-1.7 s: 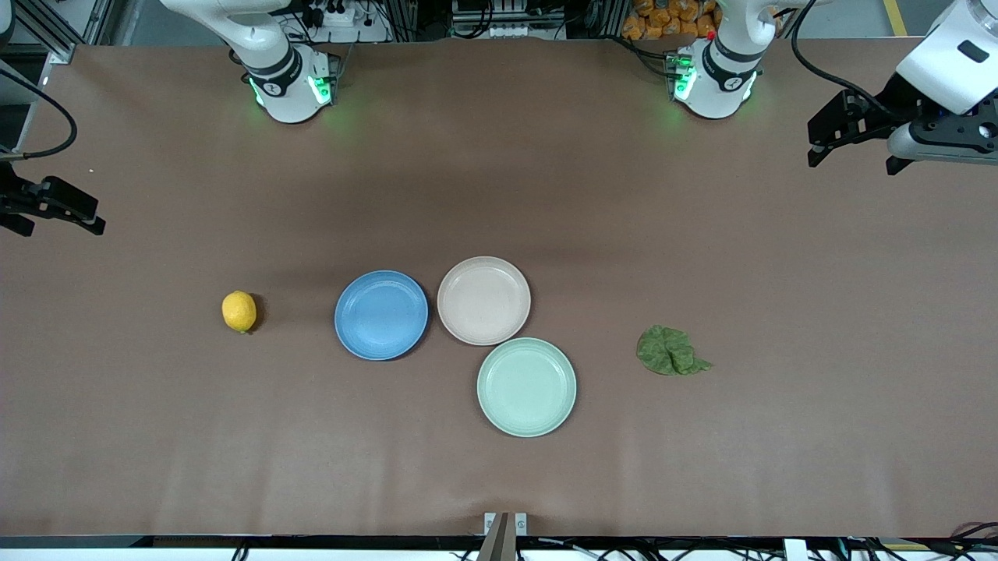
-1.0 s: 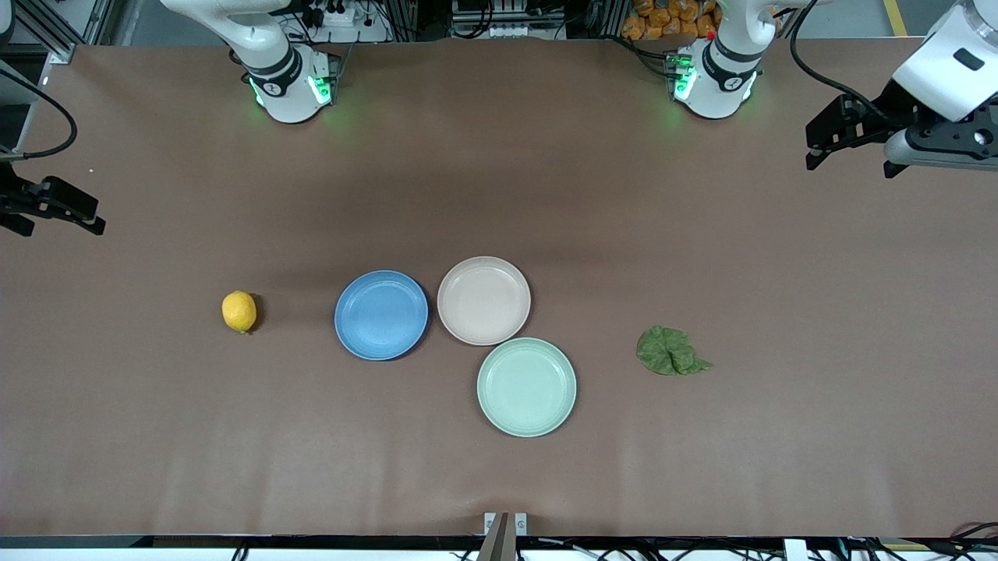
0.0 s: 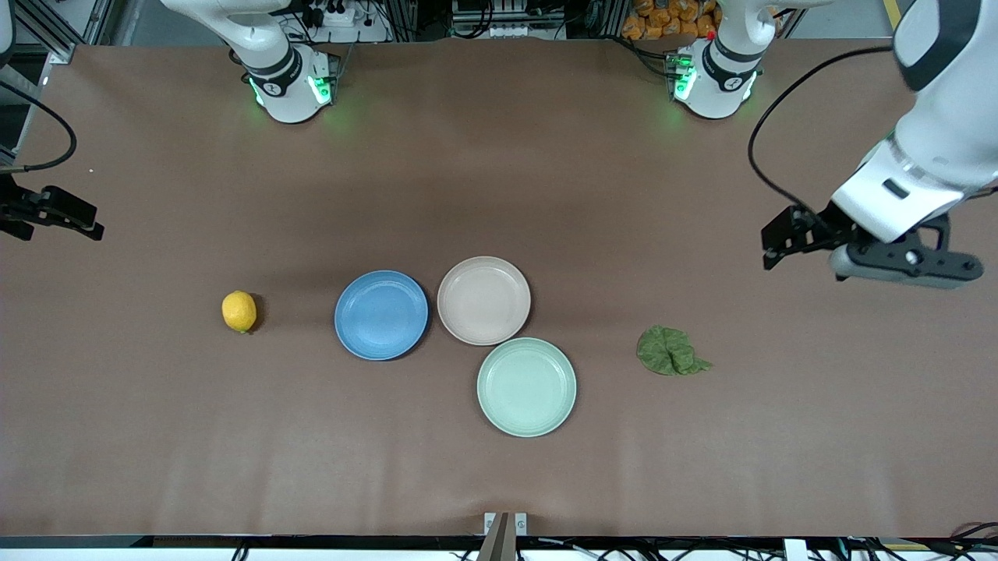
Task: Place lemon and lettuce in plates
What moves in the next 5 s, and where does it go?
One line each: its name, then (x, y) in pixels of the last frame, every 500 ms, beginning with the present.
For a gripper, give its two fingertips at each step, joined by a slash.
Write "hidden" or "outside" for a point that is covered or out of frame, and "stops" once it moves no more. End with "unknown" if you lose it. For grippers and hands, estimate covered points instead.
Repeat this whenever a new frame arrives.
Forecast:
robot's left gripper: (768, 264)/(834, 274) (739, 306)/(801, 316) (719, 322)/(776, 330) (709, 339)/(760, 337) (693, 357)/(739, 350) (666, 366)/(709, 356) (655, 366)/(697, 356) (656, 373)/(697, 363) (651, 371)/(691, 361) (650, 364)/(690, 354) (652, 362)/(685, 354)
robot's right gripper: (35, 234)/(99, 234) (53, 246)/(115, 246) (83, 274)/(140, 273) (124, 302)/(176, 301) (169, 317)/(215, 317) (193, 324)/(236, 323) (204, 319)/(245, 319) (220, 321)/(259, 321) (224, 323)/(263, 323) (229, 324)/(262, 324) (234, 325)/(257, 325)

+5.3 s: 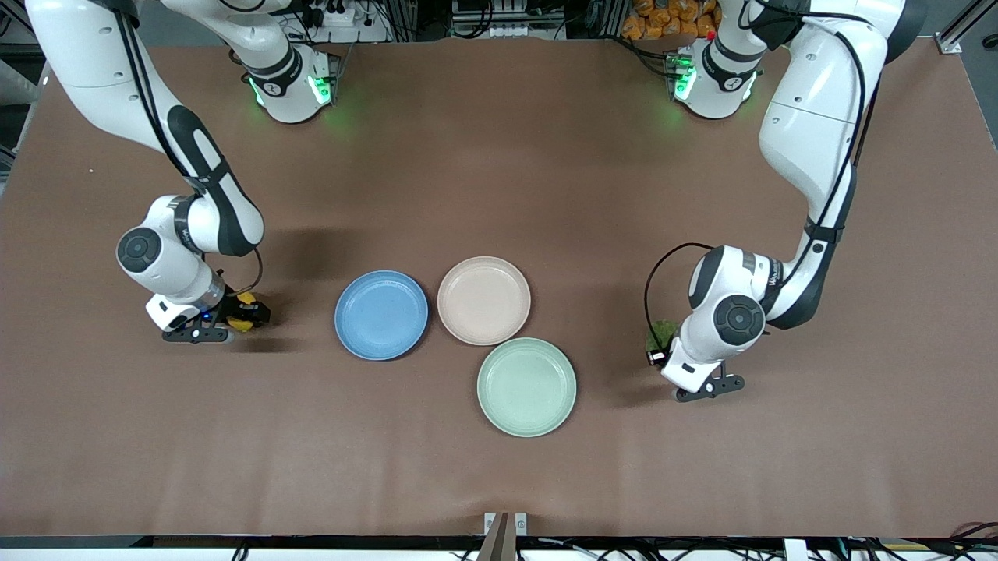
yellow lemon: (240, 312) (243, 313) (260, 318) (307, 323) (342, 325) (357, 326) (365, 326) stops
green lettuce leaf: (671, 344) (669, 347) (651, 345) (594, 324) (541, 299) (510, 294) (493, 299) (485, 301) stops
robot's left gripper: (661, 362)/(676, 358) (670, 365)/(671, 365) (661, 364)/(663, 363) (596, 337)/(598, 337) (552, 312)/(553, 311) (517, 308)/(518, 308) (489, 297)/(491, 296) (477, 302)/(503, 289) (512, 327)/(547, 304) (572, 343)/(610, 319) (630, 346)/(672, 323)
robot's right gripper: (236, 324)/(259, 324) (235, 324)/(259, 324) (253, 332)/(277, 333) (301, 337)/(326, 338) (341, 336)/(365, 337) (350, 338)/(374, 338) (360, 337)/(384, 338) (353, 336)/(389, 337) (349, 339)/(388, 340) (328, 340)/(370, 343) (289, 342)/(335, 344)

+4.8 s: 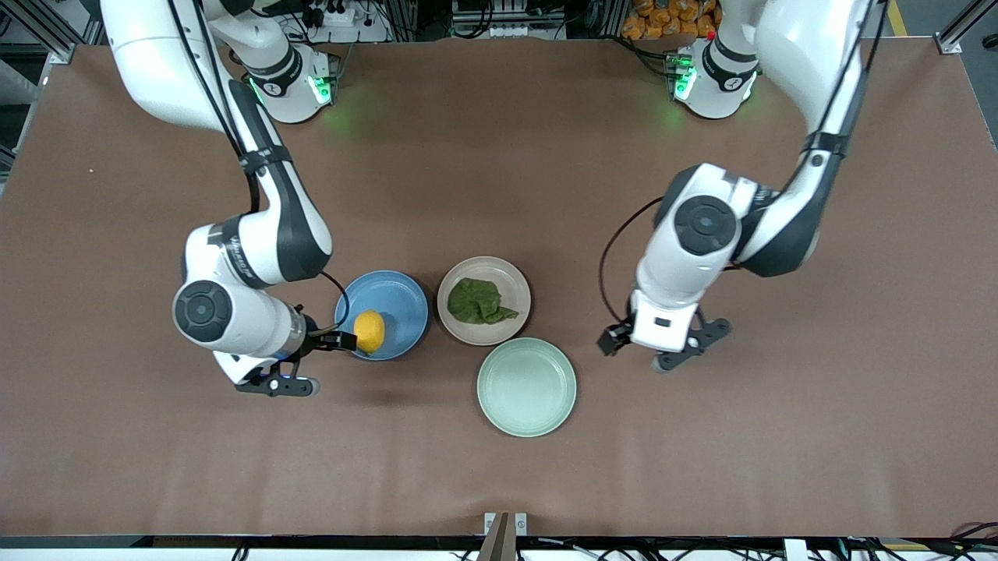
robot's left gripper: (613, 351)/(653, 327) (644, 333)/(688, 312) (665, 294)/(713, 281) (681, 263)/(730, 251) (700, 251)/(748, 238) (724, 254)/(776, 243) (737, 240)/(794, 237) (764, 228)/(824, 225) (794, 202)/(859, 204) (810, 199)/(879, 201) (812, 198)/(880, 201)
robot's right gripper: (302, 342)/(347, 345) (234, 351)/(283, 352) (169, 341)/(220, 343) (118, 313)/(171, 313) (89, 251)/(143, 249) (87, 221)/(140, 220) (56, 228)/(117, 229) (48, 231)/(111, 233) (41, 244)/(107, 245) (34, 248)/(101, 250) (24, 247)/(93, 249)

